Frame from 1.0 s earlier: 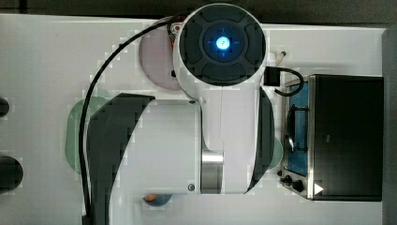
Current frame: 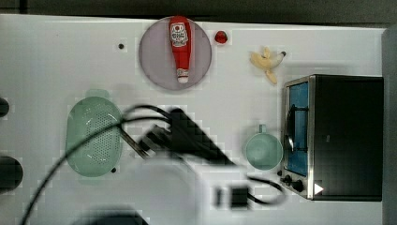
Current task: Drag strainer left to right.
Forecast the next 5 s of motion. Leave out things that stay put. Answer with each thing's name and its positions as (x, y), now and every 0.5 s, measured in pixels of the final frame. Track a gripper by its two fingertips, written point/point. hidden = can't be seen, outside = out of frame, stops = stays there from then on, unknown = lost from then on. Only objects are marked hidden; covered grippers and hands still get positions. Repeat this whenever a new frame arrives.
green oval strainer: (95, 136) (95, 136) (95, 136) (95, 136) (95, 136) (99, 137) (109, 138) (135, 133) (166, 132) (189, 135) (211, 134)
gripper: (199, 176)/(165, 140) (126, 165)/(107, 135) (78, 172)/(66, 144) (85, 161)/(81, 134) (112, 142)/(112, 116) (115, 143)/(116, 117) (126, 150)/(127, 125) (153, 143)/(154, 118) (185, 145)/(186, 121) (204, 144)/(205, 120) (227, 144)/(227, 119)

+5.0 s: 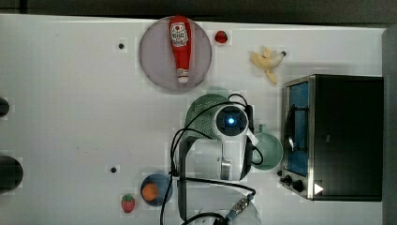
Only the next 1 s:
gripper: (227, 145)/(227, 120) (225, 142)/(211, 119) (229, 141)/(208, 114)

